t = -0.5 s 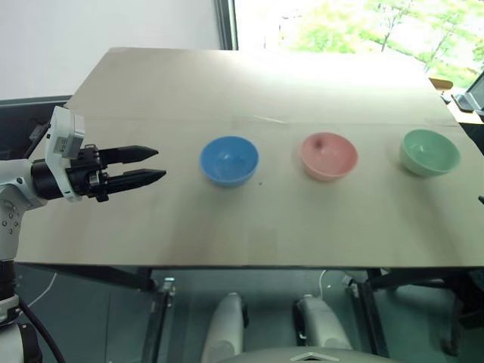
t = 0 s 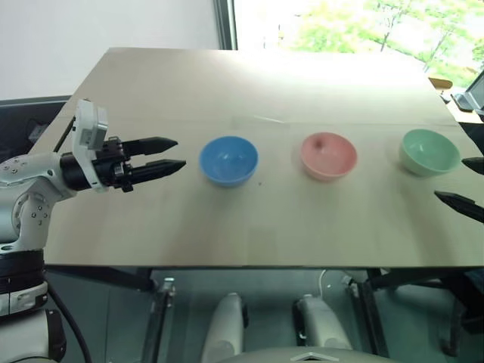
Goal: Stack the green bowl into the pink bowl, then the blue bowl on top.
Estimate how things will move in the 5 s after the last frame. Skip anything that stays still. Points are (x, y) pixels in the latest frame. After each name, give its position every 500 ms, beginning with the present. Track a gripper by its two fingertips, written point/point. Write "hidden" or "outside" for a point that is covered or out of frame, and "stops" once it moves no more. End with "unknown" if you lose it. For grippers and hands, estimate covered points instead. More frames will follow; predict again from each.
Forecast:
pink bowl: (329, 157) (324, 157) (319, 158) (312, 160) stops
green bowl: (430, 153) (428, 152) (427, 151) (426, 150) (427, 151) (423, 148) (428, 146) (337, 118) (315, 154) stops
left gripper: (178, 143)/(187, 162) (198, 149)/(206, 170) (217, 155)/(225, 178) (233, 160)/(240, 185) (240, 156)/(247, 181) (262, 148)/(268, 173) (262, 143)/(270, 167) (253, 133)/(265, 155) (221, 133)/(237, 153) (219, 157)/(229, 180) (218, 173)/(226, 195)
right gripper: (433, 192)/(461, 160) (384, 188)/(404, 164) (335, 183)/(347, 168) (293, 184)/(298, 174) (313, 174)/(327, 147) (382, 157)/(398, 147) (394, 154)/(399, 148) (312, 143)/(324, 135) (298, 153)/(317, 128) (318, 188)/(337, 154) (319, 192)/(337, 154)

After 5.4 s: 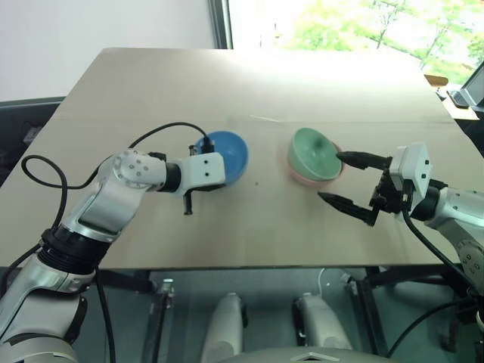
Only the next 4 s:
blue bowl: (220, 157) (267, 103) (298, 124) (319, 130) (328, 129) (331, 131) (334, 138) (334, 147) (320, 157)
left gripper: (223, 175)/(228, 184) (265, 130)/(268, 137) (289, 145)/(292, 151) (304, 150)/(306, 156) (311, 149)/(311, 156) (312, 152)/(312, 158) (313, 158)/(312, 165) (315, 165)/(313, 172) (308, 101)/(312, 124)
right gripper: (317, 193)/(335, 155) (327, 191)/(349, 157) (334, 193)/(360, 160) (354, 195)/(384, 165) (385, 202)/(418, 175) (389, 205)/(421, 175) (377, 203)/(405, 169) (380, 206)/(408, 172) (380, 210)/(410, 178)

